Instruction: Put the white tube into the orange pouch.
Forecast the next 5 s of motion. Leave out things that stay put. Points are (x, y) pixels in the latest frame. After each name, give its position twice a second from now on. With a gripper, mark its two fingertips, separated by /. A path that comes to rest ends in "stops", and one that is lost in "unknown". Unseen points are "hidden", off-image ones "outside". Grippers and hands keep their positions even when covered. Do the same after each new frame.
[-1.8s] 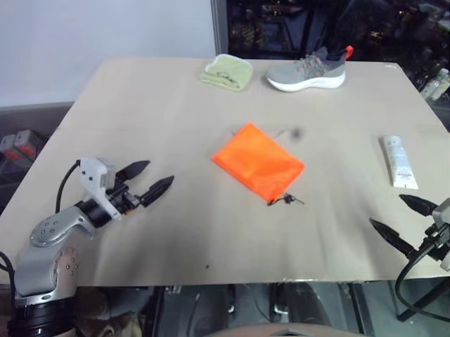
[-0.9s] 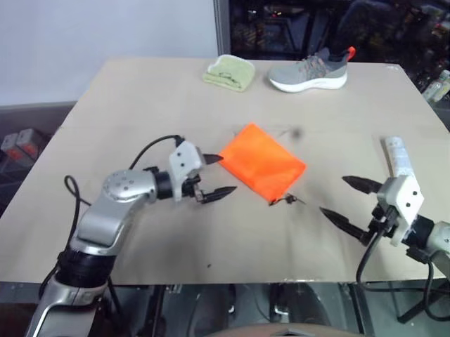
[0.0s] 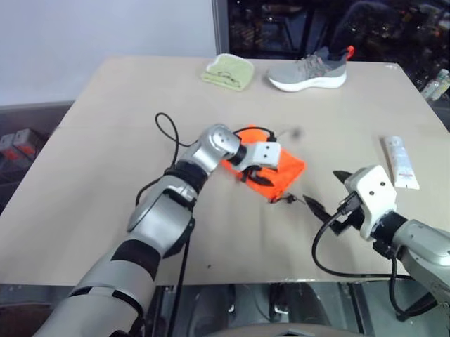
orange drawstring pouch: (259, 162) (264, 162) (269, 162) (270, 163) (269, 162) (271, 162) (275, 162) (275, 162) (273, 160) (272, 158) (268, 156)
white tube: (400, 162) (400, 162) (400, 162) hidden (395, 160) (392, 160) (396, 159) (396, 160) (360, 173) (323, 186) hidden
left gripper: (278, 167)/(274, 185) (278, 158)/(277, 169) (277, 150)/(280, 154) (277, 151)/(280, 155) (274, 150)/(276, 154) (277, 148)/(279, 152) (281, 149)/(283, 153) (281, 148)/(284, 151) (282, 152)/(284, 156) (282, 157)/(285, 161) (283, 163)/(284, 166)
right gripper: (302, 195)/(333, 172) (345, 174)/(377, 161) (386, 155)/(419, 153) (388, 158)/(409, 155) (372, 166)/(390, 159) (373, 161)/(390, 155) (387, 155)/(403, 152) (389, 158)/(404, 155) (352, 172)/(364, 167) (316, 186)/(325, 178) (291, 179)/(298, 171)

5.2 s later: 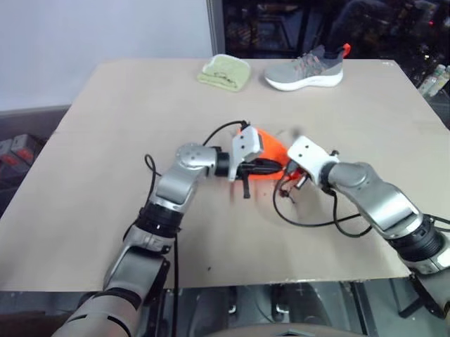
orange drawstring pouch: (266, 155) (251, 163) (246, 161) (240, 164) (234, 166) (238, 165) (239, 164) (241, 161) (244, 153) (246, 150) (245, 149)
white tube: hidden (269, 166) (262, 166) hidden hidden hidden hidden (248, 160) hidden hidden hidden
left gripper: (283, 165)/(284, 168) (269, 154)/(271, 157) (266, 150)/(269, 153) (261, 149)/(263, 156) (255, 148)/(258, 158) (246, 150)/(254, 167) (243, 156)/(251, 173) (247, 157)/(256, 173) (276, 113)/(288, 128) (292, 95)/(302, 106) (297, 98)/(301, 103)
right gripper: (285, 173)/(291, 166) (278, 171)/(285, 162) (286, 173)/(294, 164) (272, 190)/(284, 172) (259, 206)/(275, 181) (269, 197)/(281, 177) (283, 180)/(289, 169) (295, 140)/(297, 138) (297, 110)/(298, 107) (298, 94)/(299, 91) (300, 88)/(302, 85)

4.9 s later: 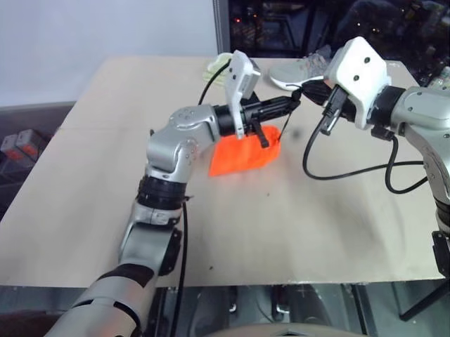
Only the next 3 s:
orange drawstring pouch: (245, 150) (245, 149) (244, 149) (241, 139) (252, 138) (268, 145) (273, 151)
left gripper: (297, 100)/(301, 103) (295, 92)/(304, 106) (303, 84)/(309, 99) (304, 51)/(309, 57) (279, 88)/(282, 92) (273, 120)/(282, 131) (269, 123)/(285, 143)
right gripper: (300, 89)/(302, 86) (300, 86)/(302, 82) (300, 85)/(302, 81) (300, 43)/(301, 39) outside (385, 79)/(401, 71) (371, 106)/(392, 95)

